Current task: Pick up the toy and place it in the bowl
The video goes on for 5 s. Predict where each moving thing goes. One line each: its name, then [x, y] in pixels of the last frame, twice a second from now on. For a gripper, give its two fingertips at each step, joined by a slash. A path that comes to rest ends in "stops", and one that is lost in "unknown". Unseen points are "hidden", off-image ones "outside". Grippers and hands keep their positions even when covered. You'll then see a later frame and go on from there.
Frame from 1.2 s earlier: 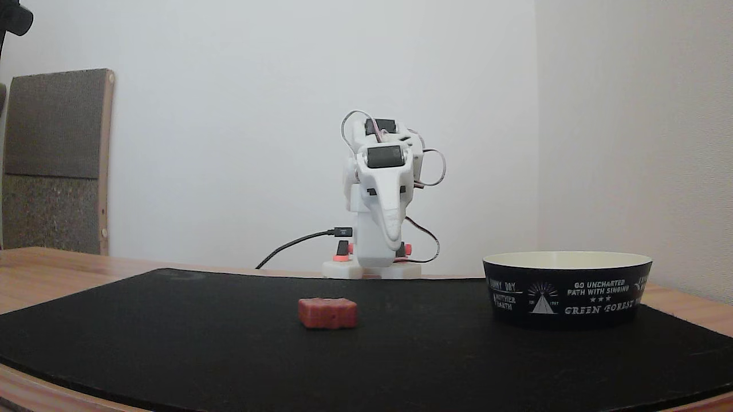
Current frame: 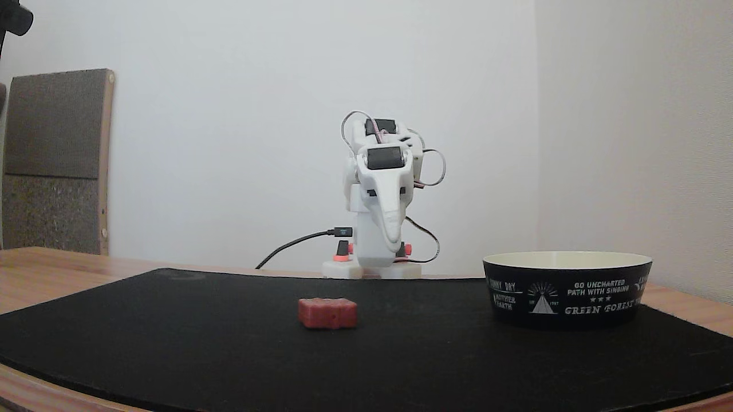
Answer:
red toy block: [328, 312] [328, 312] [328, 312] [328, 312] [328, 312] [328, 312] [372, 254] [438, 191] [565, 197] hidden hidden
white robot gripper: [393, 238]/[394, 248] [389, 222]/[391, 248] [362, 185]/[360, 241] [305, 201]/[288, 233] [319, 281]/[295, 275] [345, 327]/[312, 311] [394, 270]/[361, 257] [461, 200]/[429, 192] [585, 202]/[550, 200] [519, 161]/[503, 174] [402, 222]/[401, 230]

